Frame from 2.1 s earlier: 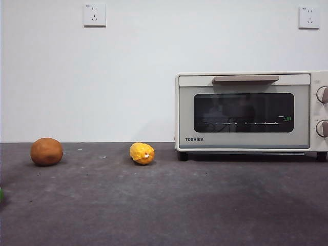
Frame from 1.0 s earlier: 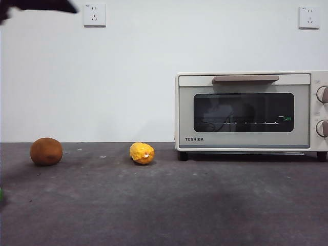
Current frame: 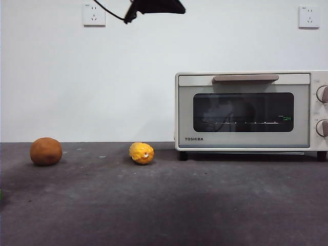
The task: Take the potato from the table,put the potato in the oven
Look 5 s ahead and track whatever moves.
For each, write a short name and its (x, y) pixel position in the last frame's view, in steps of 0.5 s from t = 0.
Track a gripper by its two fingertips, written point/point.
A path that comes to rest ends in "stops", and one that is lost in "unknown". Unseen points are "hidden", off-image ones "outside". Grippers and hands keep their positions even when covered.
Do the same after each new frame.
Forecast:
oven door with glass window: (244, 111) (244, 111) (244, 111) (244, 111) (244, 111) (247, 112) (251, 116) (253, 121) (254, 125) (258, 142) (259, 152)
left gripper: (184, 13)/(185, 11) (212, 22)/(213, 20) (223, 45)/(224, 43) (232, 66)/(234, 64) (238, 77)/(240, 74) (253, 82)/(256, 79) (264, 95)/(267, 92) (267, 107)/(270, 104) (269, 115)/(272, 111) (271, 129)/(274, 126) outside

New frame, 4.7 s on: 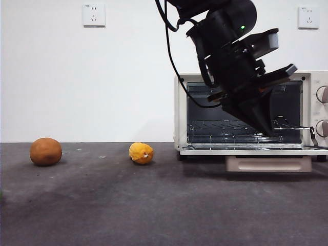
right gripper: outside outside outside outside outside outside outside outside (36, 0)/(81, 16) (27, 12)/(73, 34) (17, 52)/(64, 70)

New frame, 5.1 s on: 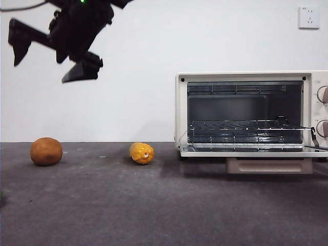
brown potato: (46, 152) (46, 152) (46, 152) (46, 152) (46, 152) (46, 152) (46, 152) (47, 128) (66, 85) hidden hidden
right gripper: (15, 66)/(62, 82) (13, 90)/(61, 101) (15, 125)/(63, 131) (18, 150)/(66, 154) (25, 148)/(71, 151) (27, 148)/(65, 152) (32, 150)/(62, 152) (36, 124)/(63, 127) (53, 79)/(83, 83) outside outside

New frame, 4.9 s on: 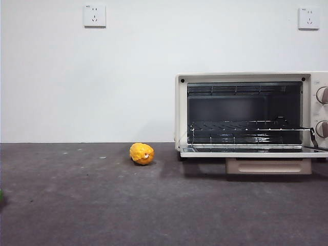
brown potato: hidden hidden hidden hidden (297, 10) (273, 69) (248, 105) (233, 113) stops
right gripper: outside outside outside outside (290, 0)/(320, 10) (264, 65)/(294, 67) (237, 104)/(265, 104) (223, 113)/(248, 112) (222, 97)/(259, 102) outside outside

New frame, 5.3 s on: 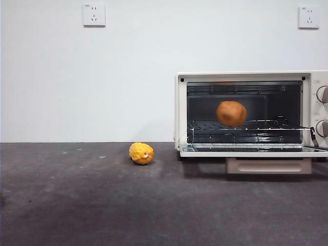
brown potato: (232, 114) (232, 114) (232, 114) (232, 114) (232, 114) (232, 114) (232, 113) (231, 110) (229, 108) (226, 108) (224, 111)
oven door with glass window: (259, 153) (259, 153) (259, 153) (259, 153) (259, 153) (259, 153) (259, 152) (258, 139) (254, 124) (248, 111) (244, 111)
left gripper: outside outside outside (171, 151)/(173, 149) (174, 170)/(175, 168) (179, 167)/(180, 165) (183, 166)/(184, 164) (190, 152)/(192, 149) (197, 118)/(199, 116) (204, 80)/(206, 77) (197, 74)/(199, 72)

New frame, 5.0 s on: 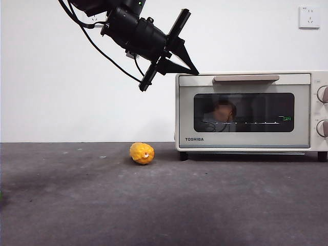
left gripper: (197, 75)/(199, 73) (193, 55)/(195, 53) (153, 21)/(155, 19) outside outside outside outside outside outside outside outside

